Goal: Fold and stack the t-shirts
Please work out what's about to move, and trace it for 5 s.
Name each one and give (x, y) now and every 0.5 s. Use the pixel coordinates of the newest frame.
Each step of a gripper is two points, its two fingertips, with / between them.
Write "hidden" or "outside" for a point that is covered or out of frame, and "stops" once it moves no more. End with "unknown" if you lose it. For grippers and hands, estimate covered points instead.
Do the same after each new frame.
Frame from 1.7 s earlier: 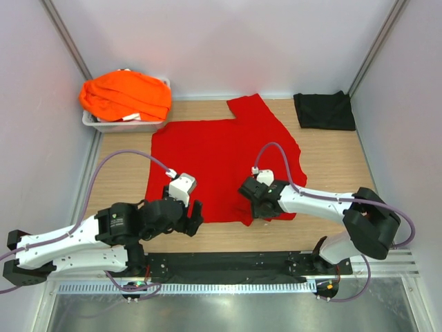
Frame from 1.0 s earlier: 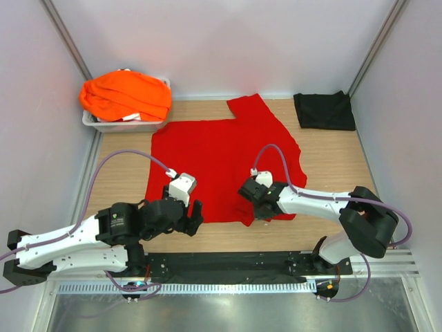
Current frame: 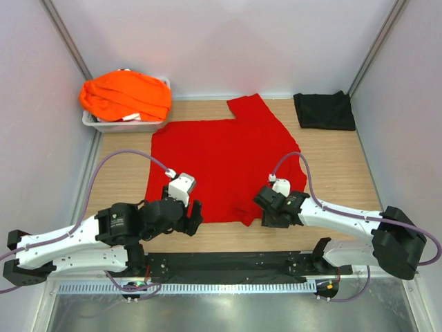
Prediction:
red t-shirt: (227, 165) (227, 165) (227, 165) (227, 165) (227, 168) (227, 168) (227, 168) (227, 167) (228, 165) (227, 160) (227, 155)
robot's left gripper: (185, 208)/(203, 218) (185, 208)/(203, 218) (185, 208)/(203, 218) (175, 219)/(196, 222) (152, 232)/(174, 222) (148, 225)/(161, 211) (142, 228)/(153, 217) (148, 216)/(148, 215) (152, 199)/(152, 199) (156, 176)/(156, 176) (153, 177)/(153, 177)
robot's right gripper: (266, 223)/(275, 224) (265, 220)/(273, 221) (269, 220)/(269, 220) (283, 211)/(283, 211) (293, 220)/(293, 220) (286, 222)/(286, 222) (281, 224)/(281, 224) (282, 223)/(282, 223) (286, 202)/(286, 202) (283, 169)/(283, 169) (279, 150)/(279, 150)

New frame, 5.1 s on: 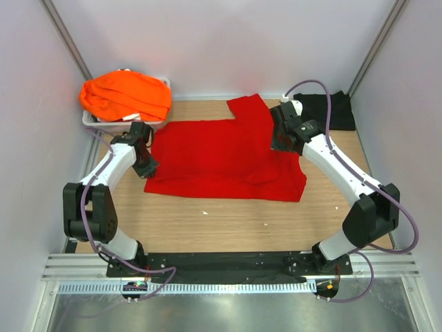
robot's left gripper: (152, 177)/(152, 177) (152, 177)/(153, 177) (151, 175)/(152, 175) (150, 175)/(154, 172) (135, 184)/(152, 171) (141, 200)/(157, 187) (148, 191)/(151, 189) (144, 188)/(144, 188) (141, 197)/(158, 184) (134, 190)/(154, 179) (133, 189)/(152, 178)
robot's right gripper: (278, 146)/(278, 146) (275, 139)/(275, 139) (272, 140)/(272, 140) (275, 135)/(277, 135) (272, 133)/(290, 137) (287, 180)/(305, 190) (294, 188)/(297, 190) (302, 186)/(302, 186) (296, 185)/(311, 195) (269, 171)/(278, 176) (266, 168)/(276, 172)

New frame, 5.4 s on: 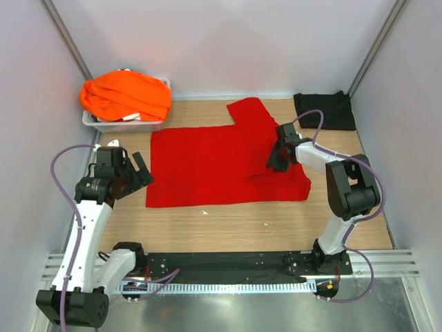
red t-shirt: (228, 160) (228, 160) (228, 160) (228, 160) (228, 160) (228, 160) (228, 160) (228, 160) (228, 159) (225, 168) (224, 172)
robot's right gripper: (268, 167)/(273, 169) (265, 155)/(265, 155) (242, 144)/(252, 148) (240, 106)/(251, 110) (255, 99)/(269, 104) (255, 95)/(268, 100) (247, 103)/(250, 103) (250, 104)/(250, 104) (249, 100)/(249, 100) (253, 140)/(253, 140) (273, 157)/(273, 157)

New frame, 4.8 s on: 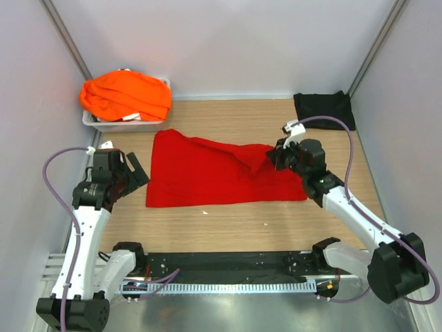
robot's left gripper: (127, 189)/(147, 177) (138, 173)/(154, 162) (137, 158)/(151, 146) (136, 154)/(147, 142) (146, 146)/(151, 139) (153, 148)/(163, 139) (175, 127)/(185, 121) (176, 135)/(185, 131) (179, 136)/(182, 135) (175, 136)/(175, 136) (163, 123)/(163, 123)
robot's right gripper: (268, 152)/(268, 152) (274, 173)/(293, 177) (259, 178)/(275, 185) (257, 168)/(263, 171) (267, 171)/(267, 171) (281, 186)/(281, 186) (280, 191)/(280, 191) (279, 192)/(279, 192) (279, 192)/(279, 192) (278, 182)/(278, 182) (280, 130)/(280, 130)

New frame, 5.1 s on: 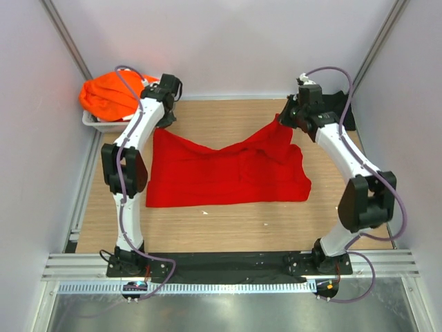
red t-shirt: (229, 168) (229, 161) (229, 158) (229, 159) (229, 162) (229, 170) (229, 173) (229, 174) (229, 174) (231, 175) (234, 179)
robot's left gripper: (161, 127)/(161, 127) (152, 128)/(152, 128) (153, 129)/(153, 129) (154, 133)/(154, 133) (154, 138)/(154, 138) (152, 145)/(152, 145) (153, 150)/(153, 150) (140, 156)/(155, 152) (156, 157)/(169, 155) (162, 166)/(172, 164) (182, 206)/(193, 205)
robot's right gripper: (278, 119)/(278, 119) (270, 97)/(270, 97) (268, 89)/(268, 89) (255, 93)/(255, 93) (275, 104)/(275, 104) (281, 134)/(281, 134) (282, 155)/(282, 155) (281, 177)/(296, 180) (273, 173)/(287, 178) (269, 161)/(284, 163) (243, 126)/(257, 127)

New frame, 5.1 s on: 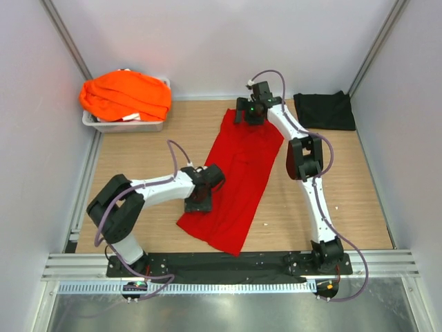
red t-shirt: (235, 180) (245, 176) (244, 173) (244, 172) (244, 172) (244, 172) (243, 173) (239, 174) stops
robot's left gripper: (194, 213)/(206, 213) (222, 233)/(236, 233) (195, 224)/(210, 223) (188, 216)/(205, 215) (206, 228)/(218, 227) (213, 236)/(222, 235) (215, 237)/(215, 237) (207, 237)/(208, 237) (205, 237)/(205, 237) (202, 237)/(202, 237) (207, 209)/(207, 209)
robot's right gripper: (233, 124)/(248, 125) (210, 115)/(222, 117) (218, 102)/(233, 107) (248, 83)/(269, 89) (278, 196)/(299, 204) (281, 217)/(298, 226) (280, 227)/(292, 232) (269, 234)/(277, 237) (265, 237)/(272, 240) (271, 238)/(271, 238) (264, 209)/(264, 209)

